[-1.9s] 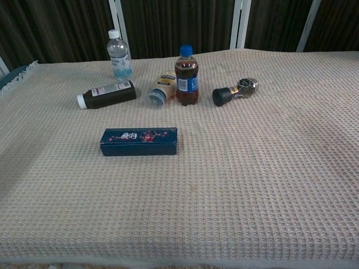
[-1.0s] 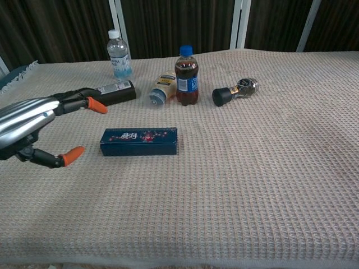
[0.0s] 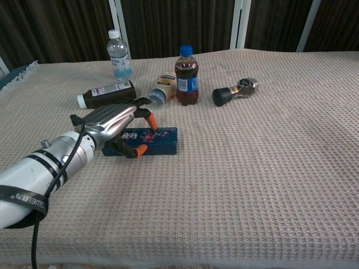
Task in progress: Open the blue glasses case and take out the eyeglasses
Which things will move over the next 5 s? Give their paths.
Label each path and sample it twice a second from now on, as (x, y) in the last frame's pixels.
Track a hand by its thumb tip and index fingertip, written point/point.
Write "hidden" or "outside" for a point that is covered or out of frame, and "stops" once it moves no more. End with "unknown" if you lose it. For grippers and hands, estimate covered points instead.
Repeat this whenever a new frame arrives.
blue glasses case: (139, 142) (140, 142) (140, 141) (140, 133) (141, 136) (141, 136) (129, 141) (108, 163) (102, 186) stops
wire-frame eyeglasses: hidden hidden hidden hidden hidden hidden hidden (114, 165) (122, 179) stops
five-fingered robot hand: (146, 146)/(155, 129) (147, 146)/(154, 133) (146, 133)/(154, 128) (149, 115)/(156, 98) (137, 101)/(150, 102) (102, 126)/(116, 130) (82, 140)/(95, 150) (75, 181)/(93, 184) (89, 202)/(121, 205) (105, 201)/(139, 201) (128, 166)/(159, 171)

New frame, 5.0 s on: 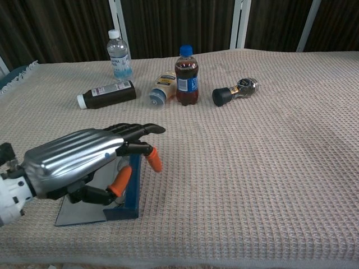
blue glasses case: (102, 186) (102, 186) (98, 187) (85, 194) (77, 201) (81, 205) stops
wire-frame eyeglasses: (122, 179) (122, 179) (119, 178) (104, 177) (88, 179) (84, 182) stops
five-fingered robot hand: (128, 166)/(159, 171) (142, 144)/(159, 156) (138, 127)/(144, 145) (97, 126)/(102, 146) (58, 139)/(62, 160) (52, 143)/(64, 155) (76, 153)/(95, 142) (88, 166)/(105, 151) (91, 170)/(105, 159) (91, 170)/(103, 162) (92, 171)/(102, 164)

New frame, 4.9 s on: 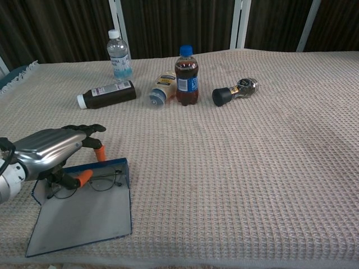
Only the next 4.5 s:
blue glasses case: (82, 206) (77, 205) (81, 184) (82, 155) (82, 138) (81, 134) (81, 122) (83, 123) stops
wire-frame eyeglasses: (84, 182) (83, 182) (85, 162) (81, 137) (78, 129) (69, 154) (69, 166) stops
five-fingered robot hand: (91, 171)/(102, 164) (93, 169)/(103, 164) (94, 150)/(102, 144) (90, 124)/(96, 118) (87, 108)/(92, 102) (85, 106)/(90, 100) (84, 95)/(89, 90) (84, 106)/(91, 85) (84, 114)/(93, 80) outside

